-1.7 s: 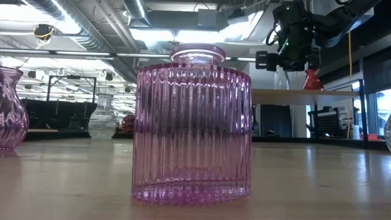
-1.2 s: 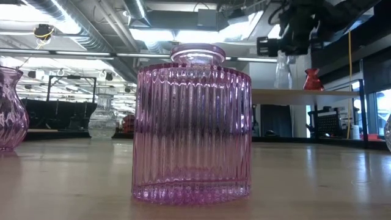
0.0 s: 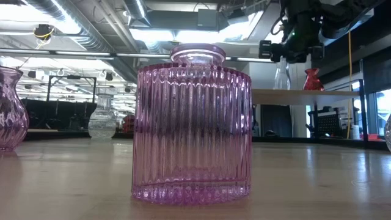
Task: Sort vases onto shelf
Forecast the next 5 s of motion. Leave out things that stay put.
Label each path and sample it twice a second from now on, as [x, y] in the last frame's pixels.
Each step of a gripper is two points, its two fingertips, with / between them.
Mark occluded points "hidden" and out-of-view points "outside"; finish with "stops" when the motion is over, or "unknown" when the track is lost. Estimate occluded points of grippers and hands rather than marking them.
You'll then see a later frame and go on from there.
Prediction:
robot's left gripper: outside outside outside outside outside outside outside [193, 14]/[193, 9] [188, 38]/[189, 34] [191, 34]/[192, 29] [197, 29]/[198, 25]
robot's right gripper: [277, 64]/[287, 64] [277, 65]/[287, 66] [275, 66]/[288, 66] [274, 67]/[290, 68] [274, 58]/[292, 57] [273, 9]/[291, 16] outside outside outside outside outside

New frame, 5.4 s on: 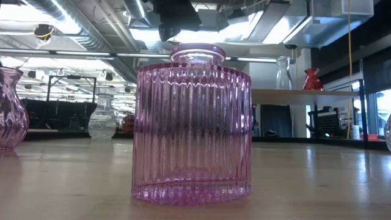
textured clear glass vase: [389, 131] [389, 131] [389, 131] [389, 131] [389, 131] [389, 131] [383, 121] [349, 65] [322, 59] [298, 65] [287, 69]
robot's left gripper: [198, 28]/[199, 24] [202, 26]/[203, 21] [203, 30]/[205, 26] [205, 29]/[207, 25] [205, 30]/[207, 26] [205, 29]/[207, 25] [206, 28]/[207, 24] [206, 27]/[208, 23] [211, 20]/[212, 15] [211, 17]/[212, 12] [211, 16]/[212, 11]
robot's right gripper: outside [308, 24]/[305, 36] outside/[372, 9] [390, 14]/[382, 39] outside outside outside [357, 31]/[357, 31] [300, 37]/[300, 37] [291, 48]/[291, 48] [288, 56]/[288, 56]

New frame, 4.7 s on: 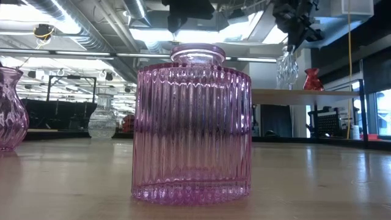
textured clear glass vase: [288, 67] [286, 70] [294, 70] [298, 73] stops
robot's right gripper: [290, 52]/[290, 52] [290, 55]/[290, 55] [298, 56]/[298, 56] [301, 60]/[301, 60] [300, 60]/[303, 62] [300, 54]/[305, 57] [310, 29]/[315, 32] [313, 47]/[313, 47] [313, 65]/[313, 65] [311, 72]/[311, 72] [307, 78]/[307, 78]

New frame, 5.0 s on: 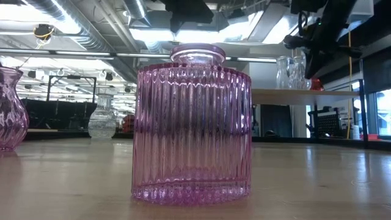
textured clear glass vase: [298, 73] [298, 73] [297, 73] [294, 73] [292, 74] [289, 74] stops
robot's left gripper: [211, 20]/[212, 17] [211, 19]/[212, 15] [212, 18]/[213, 14] [212, 18]/[213, 14] [212, 16]/[213, 12] [212, 17]/[213, 12] [212, 7]/[213, 2] [204, 15]/[205, 10] [190, 33]/[190, 29] [186, 68]/[189, 60] [194, 88]/[200, 78]
robot's right gripper: [307, 78]/[307, 78] [308, 80]/[308, 80] [310, 79]/[310, 79] [306, 79]/[306, 79] [304, 80]/[304, 80] [322, 42]/[322, 42] outside outside outside outside/[291, 15] outside/[292, 14]

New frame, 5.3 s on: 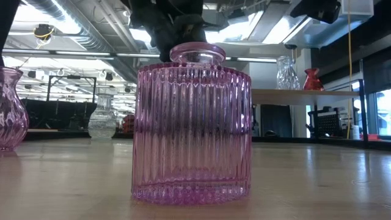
green glass vase: hidden hidden [219, 46] [219, 52] [223, 55] [228, 45] [235, 37] [236, 35] [233, 36] [232, 42] [231, 50]
robot's left gripper: [196, 90]/[201, 81] [198, 89]/[199, 88] [213, 18]/[213, 17] [208, 33]/[209, 32] [216, 39]/[216, 38] [218, 22]/[218, 21] [222, 9]/[222, 8] [223, 9]/[224, 8] [225, 14]/[227, 8] outside outside
robot's right gripper: outside/[292, 14] outside/[297, 16] outside/[301, 21] outside/[296, 16] [263, 3]/[267, 17] [236, 11]/[240, 24] [222, 15]/[226, 27] [222, 16]/[223, 19] [222, 17]/[223, 20] [226, 28]/[229, 30] [222, 44]/[225, 45]

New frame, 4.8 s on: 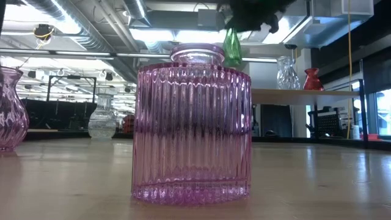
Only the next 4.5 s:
green glass vase: [232, 46] [230, 56] [229, 64] hidden hidden hidden hidden hidden hidden hidden
robot's right gripper: [228, 32]/[231, 33] [224, 52]/[227, 53] [217, 58]/[220, 58] [221, 65]/[225, 65] [221, 68]/[224, 69] [220, 70]/[226, 71] [219, 71]/[227, 71] [218, 69]/[226, 70] [217, 69]/[225, 70] [217, 66]/[232, 67]

